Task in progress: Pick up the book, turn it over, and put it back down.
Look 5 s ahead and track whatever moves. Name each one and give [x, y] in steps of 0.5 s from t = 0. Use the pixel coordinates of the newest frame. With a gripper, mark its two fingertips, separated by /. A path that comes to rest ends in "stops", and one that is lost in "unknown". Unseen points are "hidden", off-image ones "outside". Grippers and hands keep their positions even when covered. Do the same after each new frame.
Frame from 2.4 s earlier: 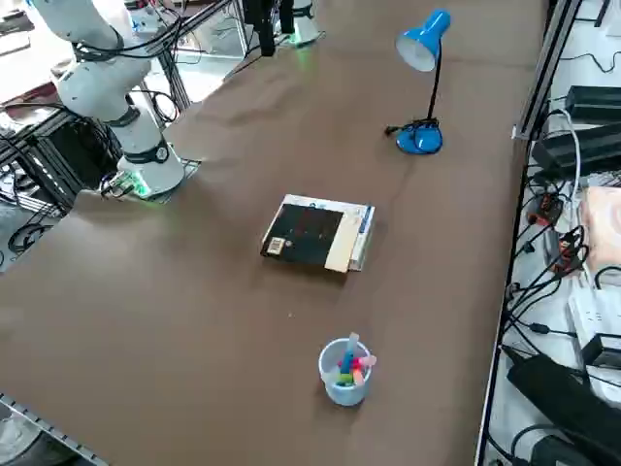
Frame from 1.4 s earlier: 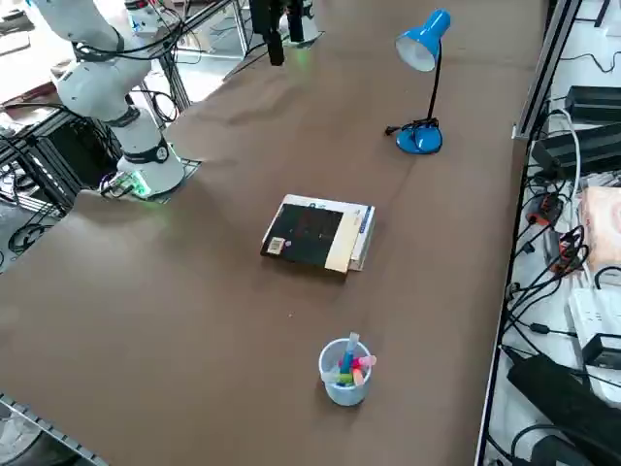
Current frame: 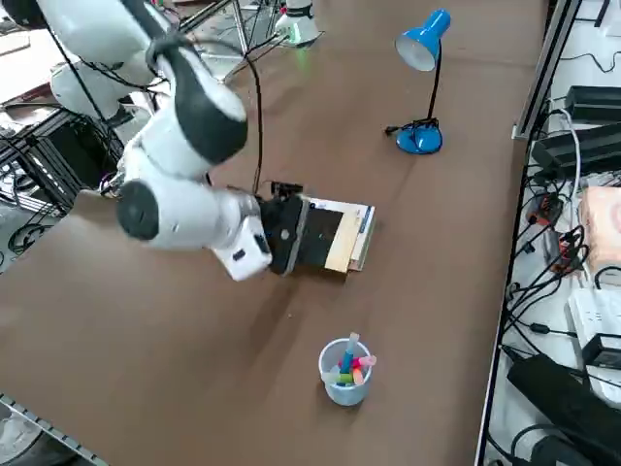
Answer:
dark book with cream band: [312, 236] [312, 236] [312, 236] [313, 236] [313, 235] [313, 235] [314, 234] [314, 231] [314, 228] [297, 219] [287, 211]
gripper: [299, 249]/[310, 207] [302, 272]/[310, 236] [308, 268]/[312, 238] [306, 271]/[310, 242] [310, 270]/[313, 241] [315, 265]/[317, 237] [318, 262]/[321, 236] [320, 255]/[321, 247] [319, 246]/[319, 241] [309, 234]/[310, 228] [311, 202]/[313, 196]

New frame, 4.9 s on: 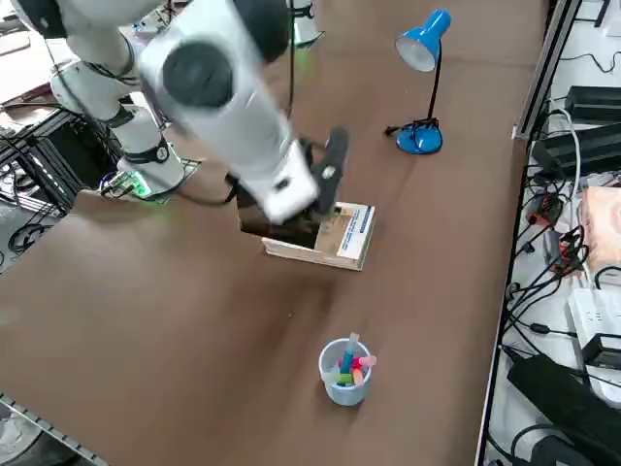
dark book with cream band: [283, 212] [298, 209] [312, 198] [324, 179] [328, 184] [330, 198] [328, 208] [327, 213] stops
gripper: [308, 211]/[309, 205] [324, 194]/[324, 190] [341, 173]/[341, 172] [350, 151]/[349, 152] [350, 156]/[350, 158] [348, 177]/[348, 180] [345, 188]/[346, 190] [342, 194]/[342, 197] [342, 195]/[343, 197] [344, 198]/[345, 200] [343, 197]/[345, 204]

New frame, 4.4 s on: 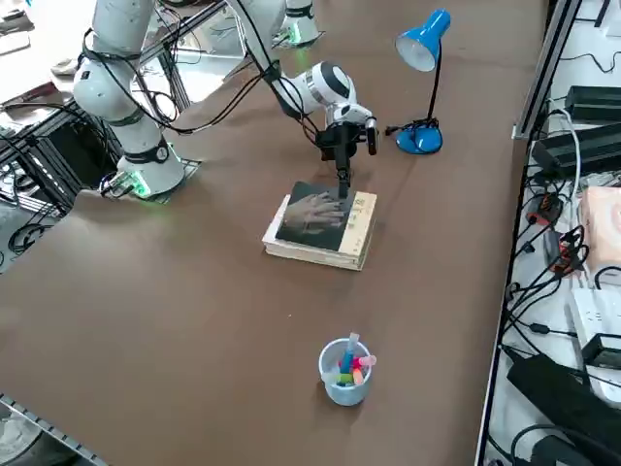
gripper: [344, 197]/[345, 200] [344, 199]/[345, 202] [342, 187]/[346, 204] [343, 185]/[350, 202] [350, 189]/[359, 195] [345, 194]/[354, 191] [342, 194]/[351, 190] [341, 198]/[350, 192] [335, 206]/[343, 200] [336, 205]/[343, 199] [335, 196]/[343, 188]

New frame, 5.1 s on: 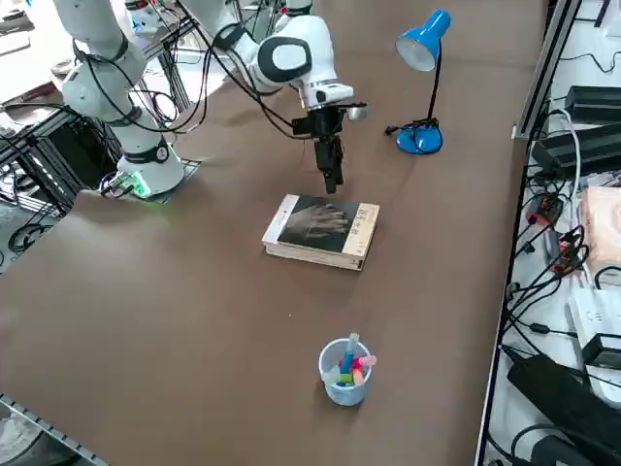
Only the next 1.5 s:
gripper: [332, 193]/[340, 185] [323, 164]/[332, 154] [304, 127]/[322, 108] [285, 79]/[309, 55]

